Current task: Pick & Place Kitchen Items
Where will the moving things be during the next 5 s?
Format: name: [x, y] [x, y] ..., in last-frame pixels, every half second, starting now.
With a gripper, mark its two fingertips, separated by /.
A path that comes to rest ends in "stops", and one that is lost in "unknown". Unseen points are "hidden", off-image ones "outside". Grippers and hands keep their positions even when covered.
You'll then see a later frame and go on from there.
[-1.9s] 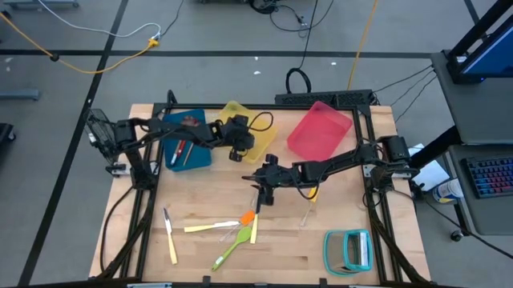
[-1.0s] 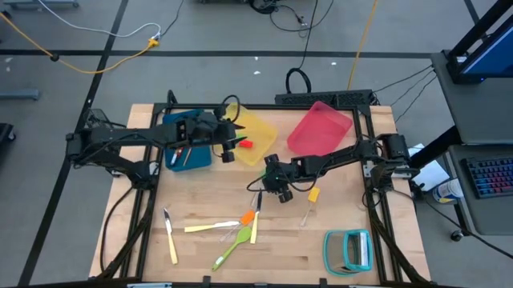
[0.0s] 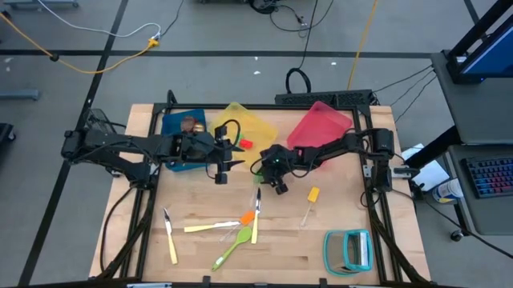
robot's left gripper: [245, 150]/[245, 160] [244, 151]/[244, 161] [230, 163]/[233, 170] [231, 176]/[234, 182] [238, 186]/[240, 191] [237, 187]/[239, 192] [235, 182]/[235, 188] [230, 178]/[229, 184] stops
robot's right gripper: [262, 182]/[259, 173] [263, 180]/[263, 179] [258, 184]/[258, 184] [253, 184]/[253, 184] [248, 181]/[248, 181] [247, 185]/[246, 183] [245, 197]/[241, 189] [245, 197]/[241, 190] [252, 194]/[247, 188] [251, 197]/[246, 191] [244, 191]/[244, 191]

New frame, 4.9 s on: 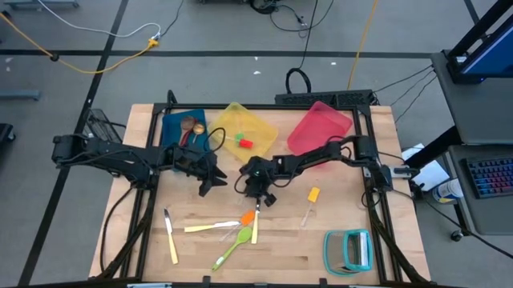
robot's left gripper: [227, 178]/[227, 184] [225, 176]/[226, 183] [232, 184]/[231, 192] [238, 182]/[237, 189] [243, 179]/[243, 186] [244, 178]/[245, 185] [247, 183]/[248, 190] [252, 187]/[254, 194] [245, 185]/[248, 192] [240, 183]/[242, 190] [242, 187]/[242, 188]
robot's right gripper: [248, 193]/[246, 191] [240, 188]/[240, 188] [238, 189]/[236, 184] [245, 180]/[244, 174] [244, 180]/[244, 173] [249, 192]/[249, 186] [254, 193]/[255, 187] stops

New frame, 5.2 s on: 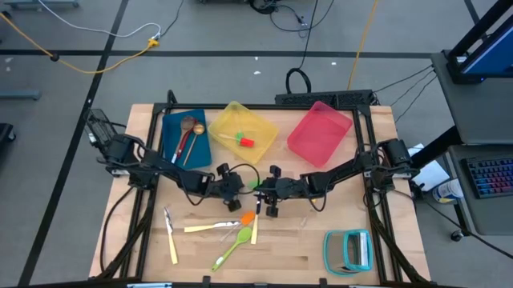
green silicone spatula with clear handle: [243, 192] [245, 189] [248, 186] [245, 176] [243, 165] [241, 153] [242, 138] [244, 131] stops
robot's left gripper: [242, 186]/[242, 186] [241, 185]/[242, 186] [241, 185]/[242, 185] [242, 184]/[242, 184] [234, 181]/[234, 181] [220, 166]/[220, 166] [216, 159]/[217, 160] [214, 151]/[215, 152] [213, 152]/[214, 153] [214, 156]/[214, 156] [215, 161]/[215, 161]
robot's right gripper: [254, 195]/[255, 189] [257, 186]/[259, 177] [258, 188]/[260, 178] [259, 184]/[260, 184] [253, 181]/[253, 181] [250, 150]/[250, 150] [259, 134]/[259, 134] [256, 132]/[256, 132] [255, 136]/[257, 133] [246, 139]/[249, 133] [243, 166]/[246, 158]

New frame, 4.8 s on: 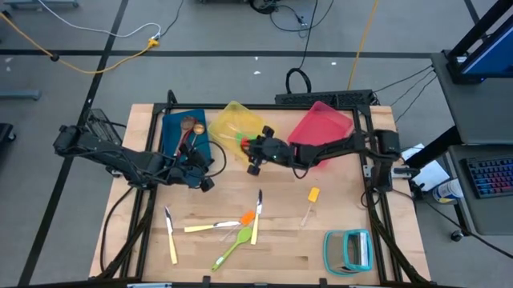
yellow silicone spatula with clear handle: [309, 206] [309, 206] [309, 206] [309, 206] [309, 206] [307, 200] [304, 197] stops
robot's right gripper: [242, 150]/[245, 142] [256, 185]/[260, 177] [297, 188]/[303, 183] [309, 196]/[317, 195] [310, 196]/[318, 197] [308, 188]/[312, 188] [301, 187]/[301, 187] [294, 188]/[297, 186] [288, 192]/[293, 184] [290, 189]/[295, 181] [293, 187]/[295, 184]

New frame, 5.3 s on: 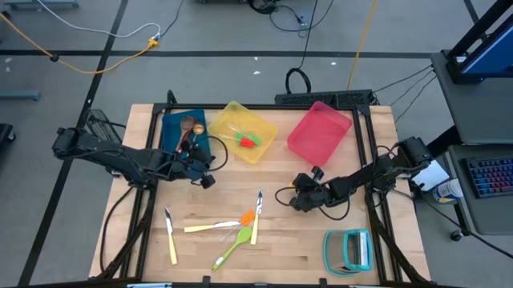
yellow silicone spatula with clear handle: [303, 194] [305, 194] [307, 194] [307, 192] [307, 189] [302, 181] [289, 166] [271, 149] [254, 133] stops
robot's right gripper: [294, 185]/[294, 185] [289, 190]/[292, 184] [299, 196]/[302, 185] [306, 194]/[308, 185] [305, 192]/[305, 189] [291, 182]/[291, 181] [269, 160]/[270, 159] [258, 140]/[258, 139] [240, 117]/[240, 116] stops

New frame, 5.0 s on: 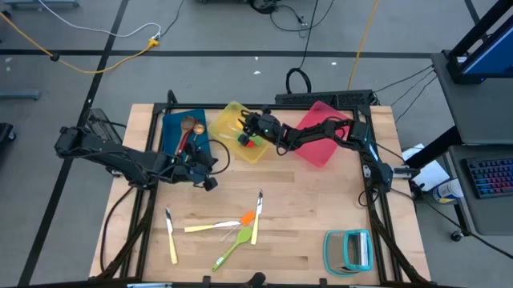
robot's left gripper: [218, 159]/[219, 160] [218, 159]/[219, 160] [218, 159]/[219, 160] [219, 162]/[219, 163] [220, 175]/[220, 176] [220, 186]/[220, 187] [220, 188]/[220, 189] [222, 183]/[223, 184] [225, 180]/[225, 181] stops
robot's right gripper: [239, 119]/[241, 116] [238, 120]/[242, 115] [235, 120]/[239, 115] [229, 129]/[234, 120] [228, 159]/[232, 147] [239, 204]/[237, 192] [248, 218]/[246, 207] [249, 222]/[248, 211] [249, 219]/[247, 208] [251, 212]/[249, 206] [249, 209]/[249, 208]

